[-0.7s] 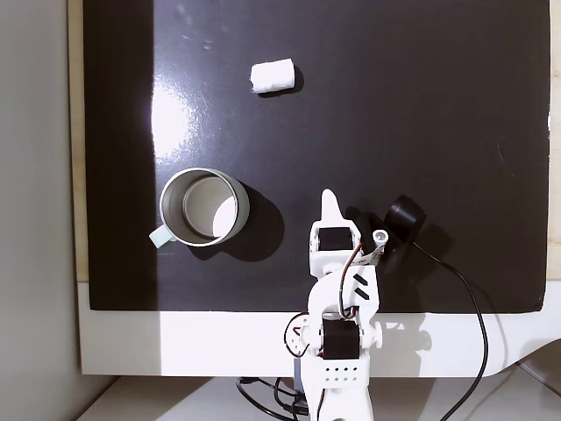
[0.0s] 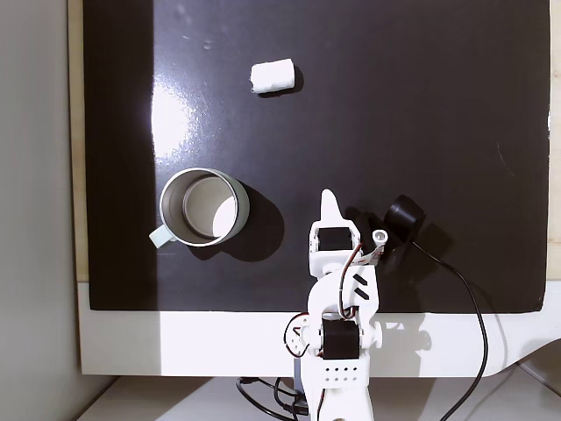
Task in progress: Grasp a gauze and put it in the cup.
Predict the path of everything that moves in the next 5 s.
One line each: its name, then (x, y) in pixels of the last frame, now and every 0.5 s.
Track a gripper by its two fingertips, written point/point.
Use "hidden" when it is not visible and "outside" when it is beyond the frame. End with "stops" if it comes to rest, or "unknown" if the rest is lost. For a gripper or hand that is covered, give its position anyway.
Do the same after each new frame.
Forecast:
gripper: (329, 191)/(329, 191) (325, 191)/(325, 191) (309, 141)/(309, 141) (281, 123)/(288, 99) (266, 102)/(273, 69) (280, 98)/(290, 64) (276, 91)/(284, 57) (272, 90)/(274, 82) (265, 85)/(266, 78) (242, 102)/(243, 94) (215, 165)/(213, 158)

